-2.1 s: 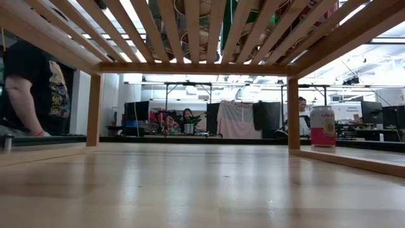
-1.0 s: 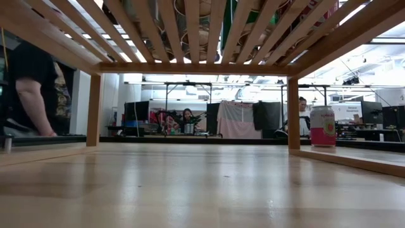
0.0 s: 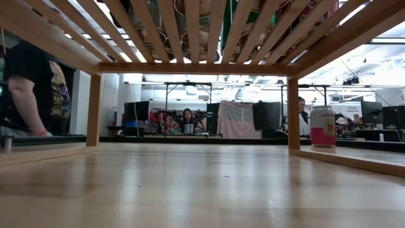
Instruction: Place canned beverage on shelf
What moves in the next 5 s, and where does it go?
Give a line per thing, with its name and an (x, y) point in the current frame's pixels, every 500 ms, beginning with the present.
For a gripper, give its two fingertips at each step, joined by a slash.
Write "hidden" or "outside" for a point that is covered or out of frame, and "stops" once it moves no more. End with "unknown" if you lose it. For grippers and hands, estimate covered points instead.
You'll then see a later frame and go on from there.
gripper: outside outside outside outside outside outside outside outside outside (307, 97)/(337, 97) (307, 107)/(336, 104)

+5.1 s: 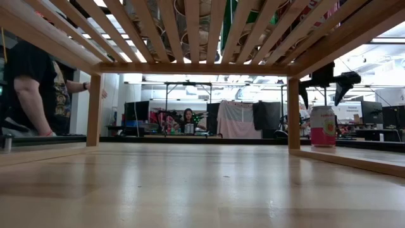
pink and white beverage can: (323, 126) (323, 126) (304, 110) hidden hidden hidden hidden hidden hidden hidden hidden
gripper: (307, 109)/(335, 106) (308, 126)/(335, 123) (292, 103)/(316, 102) outside outside outside outside outside outside outside outside

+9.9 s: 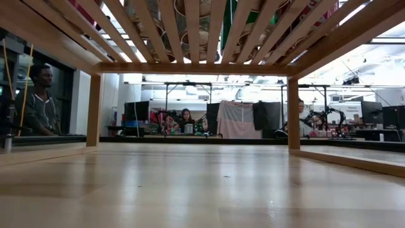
pink and white beverage can: (87, 8) (89, 9) (90, 10) (91, 11) (91, 11) (92, 11) (93, 7) (94, 2) hidden hidden hidden

